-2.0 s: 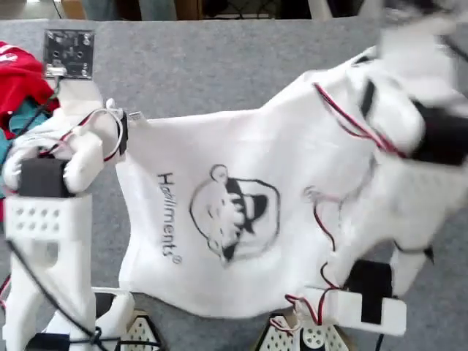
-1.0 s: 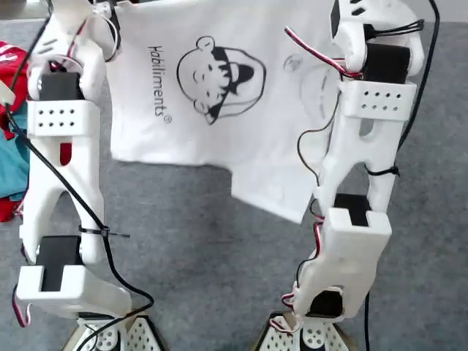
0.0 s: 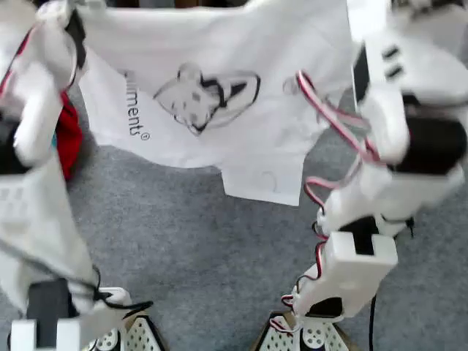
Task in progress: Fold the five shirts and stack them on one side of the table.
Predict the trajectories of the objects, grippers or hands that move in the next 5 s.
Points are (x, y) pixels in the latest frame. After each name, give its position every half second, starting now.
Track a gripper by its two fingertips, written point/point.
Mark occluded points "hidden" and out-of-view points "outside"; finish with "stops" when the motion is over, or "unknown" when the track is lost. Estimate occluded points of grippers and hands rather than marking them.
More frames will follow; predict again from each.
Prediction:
white printed T-shirt: (223, 91) (269, 150) (274, 205) (273, 216) (256, 183) (228, 150) (217, 139) (215, 147) (215, 170) (217, 174) (218, 179)
left gripper: (63, 7)/(73, 7) (0, 126)/(0, 126) (0, 190)/(0, 191) (0, 195)/(4, 194) (14, 142)/(23, 139) (65, 79)/(73, 76) (85, 48)/(93, 45) (103, 74)/(110, 73) (110, 126)/(117, 125) (117, 164)/(124, 164) (114, 186)/(121, 186)
right gripper: (379, 0)/(390, 0) (461, 34)/(467, 35) (466, 117)/(467, 119) (467, 121)/(467, 122) (443, 40)/(448, 41) (348, 2)/(359, 1) (320, 7)/(329, 7) (311, 45)/(319, 44) (303, 88)/(311, 87) (305, 121)/(312, 119) (307, 159)/(314, 156)

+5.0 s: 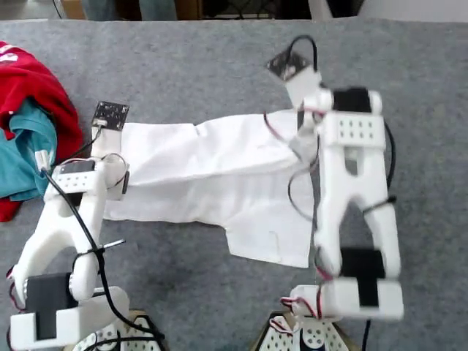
white printed T-shirt: (218, 179) (218, 184) stops
left gripper: (114, 186)/(121, 186) (114, 203)/(121, 203) (110, 209)/(117, 210) (99, 213)/(113, 217) (85, 214)/(107, 215) (80, 189)/(105, 184) (90, 158)/(113, 154) (99, 156)/(119, 154) (99, 145)/(120, 143) (99, 134)/(120, 132) (96, 162)/(116, 158)
right gripper: (307, 159)/(314, 156) (305, 205)/(312, 203) (304, 223)/(312, 220) (303, 232)/(315, 226) (302, 235)/(319, 225) (301, 221)/(322, 210) (299, 181)/(319, 171) (300, 149)/(318, 141) (312, 143)/(326, 136) (324, 136)/(335, 130) (304, 158)/(313, 153)

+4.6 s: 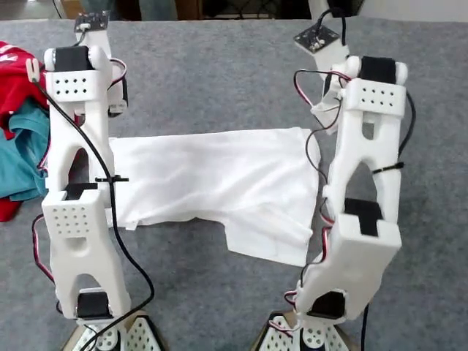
left gripper: (99, 132)/(120, 129) (95, 169)/(115, 166) (93, 199)/(110, 196) (97, 202)/(105, 200) (97, 202)/(105, 200) (97, 202)/(105, 200) (97, 202)/(105, 200) (97, 199)/(106, 197) (98, 186)/(106, 184) (99, 173)/(107, 170) (99, 164)/(107, 161)
right gripper: (327, 135)/(336, 129) (298, 164)/(307, 159) (272, 193)/(280, 189) (256, 222)/(264, 218) (248, 249)/(255, 244) (257, 235)/(264, 230) (250, 241)/(257, 236) (252, 246)/(260, 241) (279, 205)/(286, 200) (305, 164)/(312, 159) (309, 156)/(316, 151)

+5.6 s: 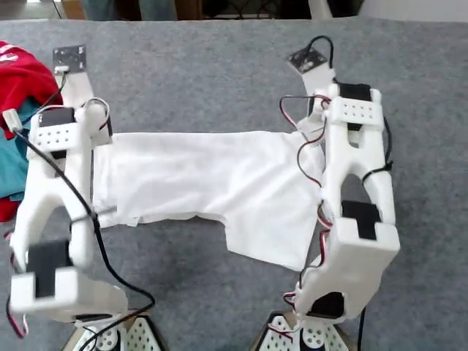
left gripper: (99, 153)/(107, 151) (109, 202)/(117, 201) (107, 216)/(115, 216) (105, 198)/(113, 197) (107, 172)/(115, 172) (107, 160)/(115, 159) (104, 155)/(112, 154) (101, 150)/(109, 149) (88, 146)/(97, 144) (89, 147)/(97, 145) (98, 169)/(106, 167)
right gripper: (313, 146)/(320, 142) (316, 150)/(323, 146) (316, 153)/(323, 149) (315, 153)/(322, 150) (310, 155)/(317, 151) (308, 156)/(315, 152) (309, 155)/(316, 152) (309, 155)/(317, 151) (312, 154)/(319, 150) stops

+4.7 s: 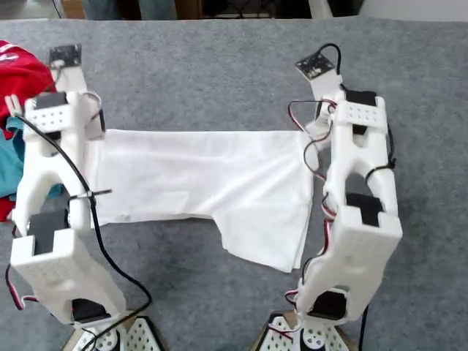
left gripper: (93, 148)/(101, 146) (101, 183)/(109, 181) (88, 171)/(96, 169) (89, 193)/(97, 190) (100, 213)/(108, 212) (101, 226)/(109, 225) (90, 218)/(98, 215) (90, 211)/(98, 208) (95, 212)/(103, 208) stops
right gripper: (318, 148)/(325, 145) (312, 154)/(320, 150) (314, 156)/(322, 152) (322, 160)/(329, 157) (314, 190)/(321, 186) (313, 211)/(320, 207) (313, 207)/(320, 202) (308, 207)/(315, 203) (308, 208)/(315, 204) (302, 216)/(310, 210) (279, 250)/(292, 237)

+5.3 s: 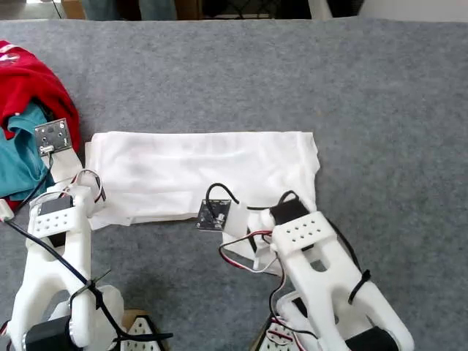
white printed T-shirt: (209, 186) (209, 186) (208, 184) (205, 181) (202, 176) stops
right gripper: (269, 273)/(286, 254) (269, 268)/(280, 254) (271, 252)/(280, 243) (276, 231)/(282, 224) (273, 196)/(279, 190) (261, 176)/(268, 168) (261, 170)/(271, 158) (258, 174)/(270, 160) (248, 179)/(260, 165) (274, 164)/(284, 153) (278, 151)/(287, 144)

